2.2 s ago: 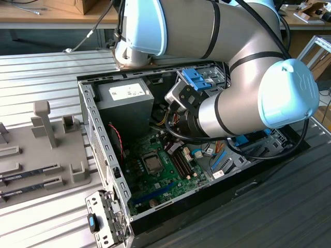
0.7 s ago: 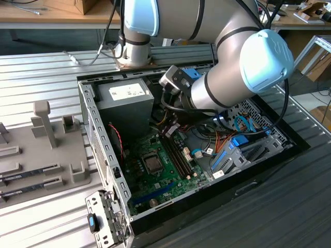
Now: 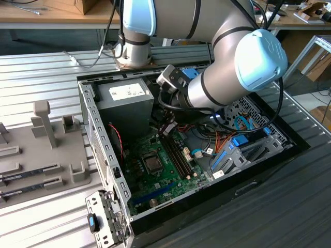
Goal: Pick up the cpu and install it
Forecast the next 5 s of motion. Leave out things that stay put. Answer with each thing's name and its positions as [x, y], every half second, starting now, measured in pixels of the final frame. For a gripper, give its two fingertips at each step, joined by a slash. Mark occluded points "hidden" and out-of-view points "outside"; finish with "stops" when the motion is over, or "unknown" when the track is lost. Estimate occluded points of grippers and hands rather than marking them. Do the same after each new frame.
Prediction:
gripper: [158, 126]/[158, 127] [156, 127]/[156, 128] [155, 128]/[155, 128] [155, 129]/[155, 129] [156, 129]/[156, 130] [156, 130]/[156, 131] [156, 131]/[156, 131] [157, 132]/[157, 132] [157, 132]/[157, 132] stops

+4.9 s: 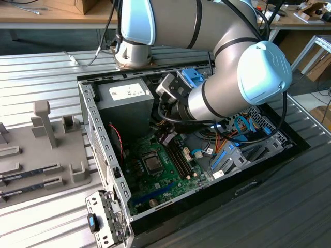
gripper: [158, 134]/[158, 134] [158, 135]/[158, 135] [159, 137]/[159, 137] [160, 140]/[160, 140] [161, 138]/[161, 138] [163, 141]/[163, 141] [164, 143]/[164, 143] [163, 141]/[163, 141] stops

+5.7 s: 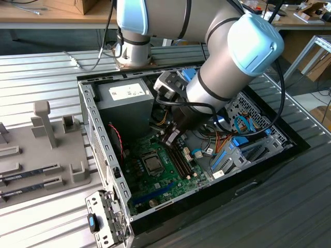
gripper: [162, 143]/[162, 143] [163, 145]/[163, 145] [163, 146]/[163, 147] [164, 148]/[164, 148] [165, 150]/[165, 150] [166, 151]/[166, 151] [167, 153]/[167, 153] [168, 155]/[168, 155] [168, 157]/[168, 158] stops

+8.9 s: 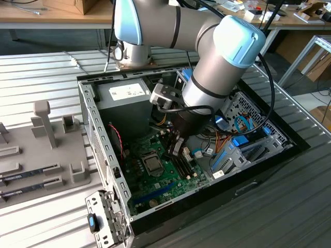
gripper: [164, 158]/[164, 158] [164, 158]/[163, 158] [163, 157]/[163, 157] [163, 158]/[163, 158] [163, 159]/[163, 159] [163, 161]/[163, 161] [164, 163]/[164, 164] [164, 166]/[164, 166] stops

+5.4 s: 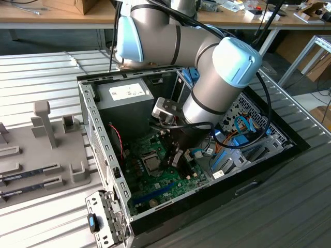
gripper: [165, 167]/[165, 168] [160, 168]/[160, 168] [158, 166]/[158, 167] [158, 163]/[158, 164] [158, 161]/[158, 161] [158, 157]/[158, 158] [157, 153]/[157, 153] [157, 151]/[157, 151] [161, 148]/[161, 148] [163, 146]/[163, 146] [165, 146]/[165, 146]

